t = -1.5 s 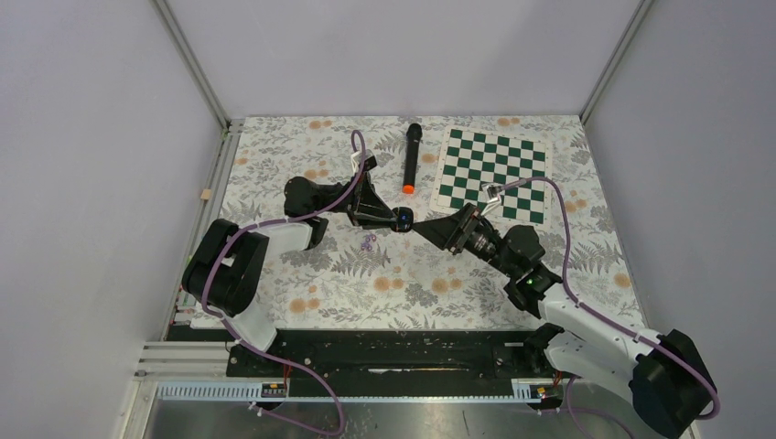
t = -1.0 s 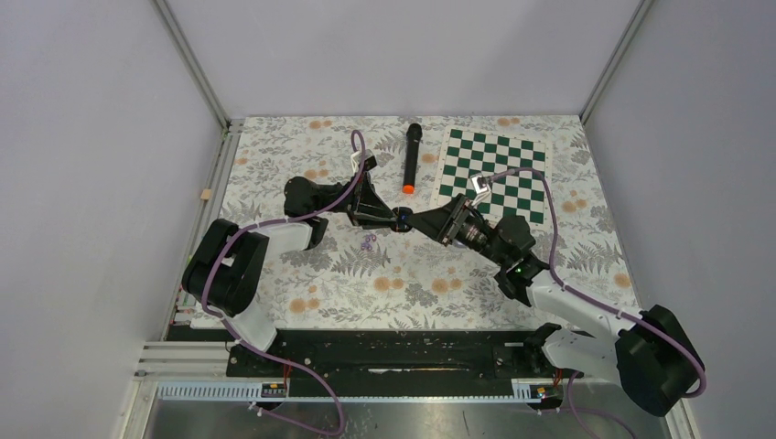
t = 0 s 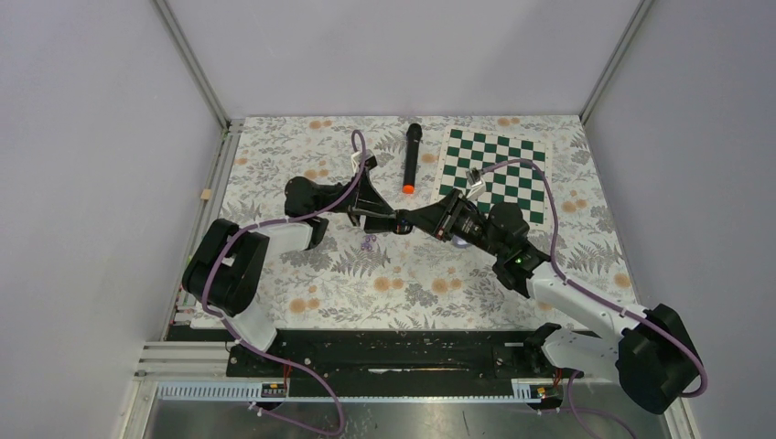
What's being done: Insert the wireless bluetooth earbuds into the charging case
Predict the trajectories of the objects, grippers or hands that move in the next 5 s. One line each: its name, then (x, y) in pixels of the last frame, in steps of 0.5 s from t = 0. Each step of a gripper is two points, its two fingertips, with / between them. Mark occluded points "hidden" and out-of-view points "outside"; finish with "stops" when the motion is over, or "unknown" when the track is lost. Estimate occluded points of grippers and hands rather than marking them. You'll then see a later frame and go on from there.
black earbud case: (403, 222) (390, 213) (377, 204) (367, 198) (373, 205) stops
lavender charging case: (463, 238) (463, 238) (463, 238) (463, 238) (463, 238) (463, 238) (460, 238) (447, 236) (438, 241) stops
robot's left gripper: (400, 226)/(397, 213) (367, 199)/(362, 179) (314, 211)/(335, 192) (307, 234)/(330, 213) (311, 237)/(335, 219) (345, 245)/(374, 236) (347, 244)/(375, 234) (347, 244)/(376, 234) (353, 247)/(381, 237) stops
robot's right gripper: (404, 214)/(406, 215) (415, 216)/(418, 218) (388, 197)/(394, 199) (366, 190)/(372, 192) (375, 201)/(399, 205) (464, 225)/(496, 234) (462, 231)/(486, 245) (452, 226)/(461, 233) (433, 226)/(456, 237) (432, 235)/(455, 252) (432, 231)/(448, 246)

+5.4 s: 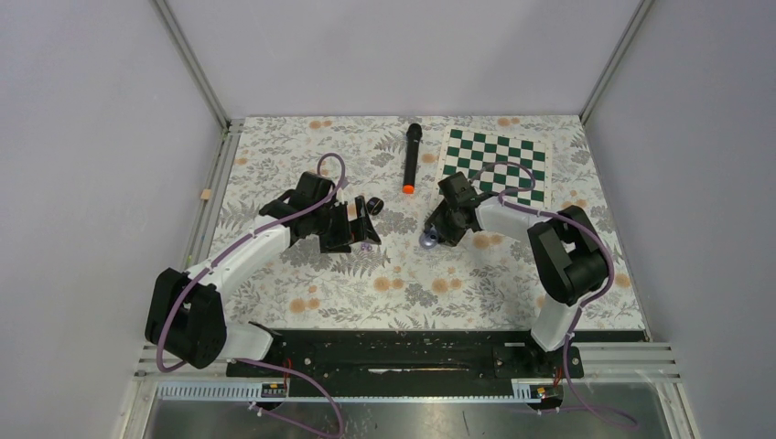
lavender charging case: (429, 239) (405, 237) (397, 228) (395, 228) (394, 227) (396, 219) (392, 192) (390, 188) stops
robot's left gripper: (352, 250)/(380, 241) (378, 241)/(395, 232) (385, 234)/(394, 230) (389, 229)/(395, 225) (391, 229)/(394, 226) (393, 225)/(395, 222) (390, 198)/(390, 195) (389, 195)/(389, 192) (388, 194)/(388, 191) (388, 194)/(388, 191) (381, 188)/(378, 185)
robot's right gripper: (427, 230)/(440, 240) (402, 227)/(413, 236) (392, 218)/(403, 228) (391, 217)/(401, 227) (390, 216)/(399, 226) (413, 196)/(419, 212) (414, 183)/(411, 194) (397, 184)/(395, 190) (391, 184)/(389, 187) stops

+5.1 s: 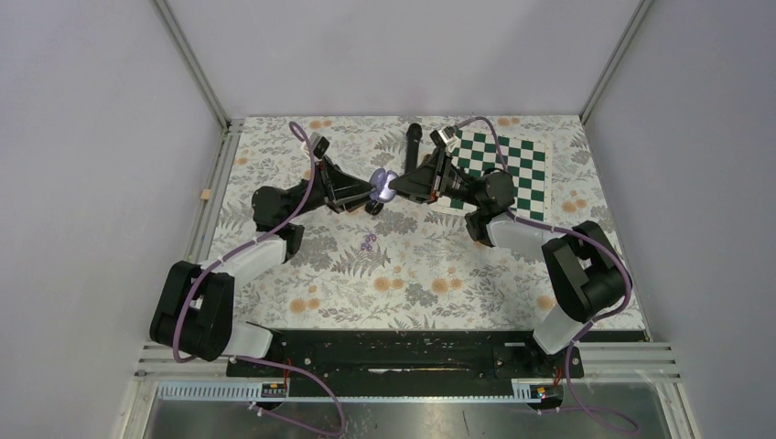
lavender charging case: (383, 186) (376, 180) (369, 176) (369, 187) (370, 197) stops
robot's left gripper: (380, 189)/(377, 185) (373, 186)/(370, 182) (367, 178)/(363, 175) (366, 193)/(368, 190) (363, 200)/(366, 197) (363, 202)/(366, 200) (362, 201)/(365, 198) (363, 202)/(366, 200) (363, 204)/(366, 202) (364, 200)/(366, 198) (360, 201)/(369, 192)
robot's right gripper: (389, 184)/(386, 186) (390, 184)/(384, 187) (396, 194)/(397, 200) (403, 195)/(423, 196) (381, 192)/(407, 193) (374, 190)/(400, 191) (370, 193)/(396, 194) (374, 194)/(399, 196) (374, 195)/(393, 203) (370, 188)/(378, 196) (370, 190)/(375, 195)

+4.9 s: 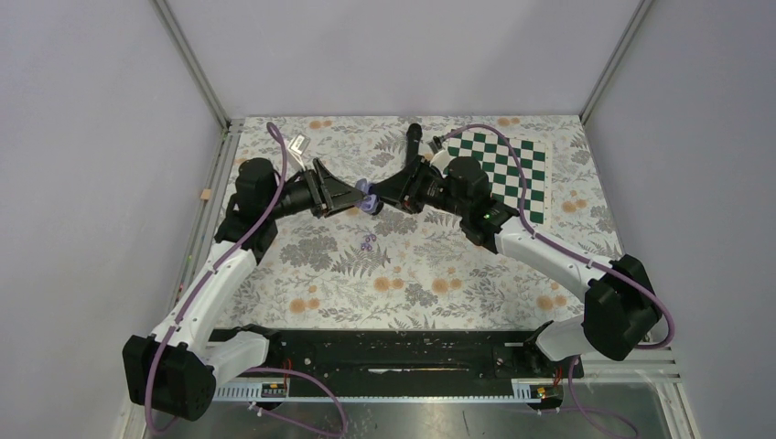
lavender charging case: (366, 196) (365, 201) (365, 205) (364, 208) (364, 209) (365, 209) (352, 213) (337, 222) (331, 227) stops
robot's left gripper: (362, 200)/(367, 195) (357, 194)/(365, 188) (359, 193)/(364, 190) (362, 198)/(366, 194) (361, 199)/(366, 193) (362, 197)/(364, 195) (350, 204)/(354, 201) (330, 214)/(334, 210) (325, 218)/(329, 214) stops
robot's right gripper: (371, 189)/(375, 194) (370, 193)/(375, 198) (369, 195)/(374, 199) (368, 197)/(373, 202) (369, 199)/(374, 203) (369, 198)/(374, 203) (396, 200)/(418, 208) (393, 234)/(410, 232) (369, 235)/(382, 232) (370, 239)/(378, 236) (374, 239)/(378, 238)

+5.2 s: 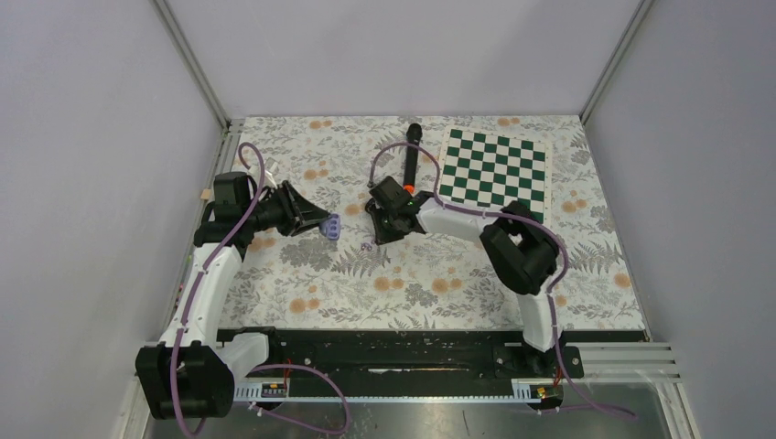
lavender charging case: (330, 227) (350, 239) stops
purple earbud: (376, 243) (402, 235) (394, 235) (386, 236) (377, 226) (373, 223) (370, 229) stops
robot's left gripper: (326, 219)/(330, 214) (348, 229)/(350, 226) (352, 231)/(355, 228) stops
robot's right gripper: (379, 242)/(383, 241) (405, 236)/(409, 233) (398, 234)/(401, 230) (388, 236)/(391, 232) (380, 227)/(383, 223) (375, 226)/(377, 220) (371, 234)/(373, 228) (370, 233)/(371, 227) stops

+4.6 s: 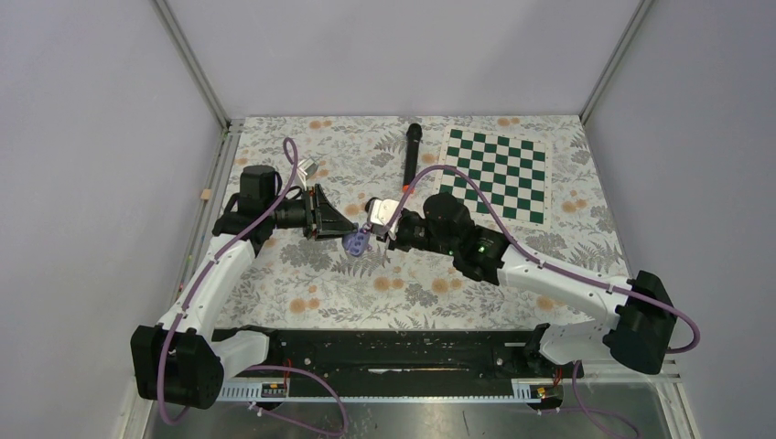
robot's right gripper: (369, 228)/(370, 222) (369, 228)/(370, 222) (365, 234)/(367, 228) (368, 230)/(369, 224) (366, 231)/(368, 226) (365, 234)/(367, 228) (366, 238)/(367, 232) (368, 239)/(370, 230) (368, 247)/(374, 226) (385, 226)/(385, 226) (375, 241)/(375, 241)

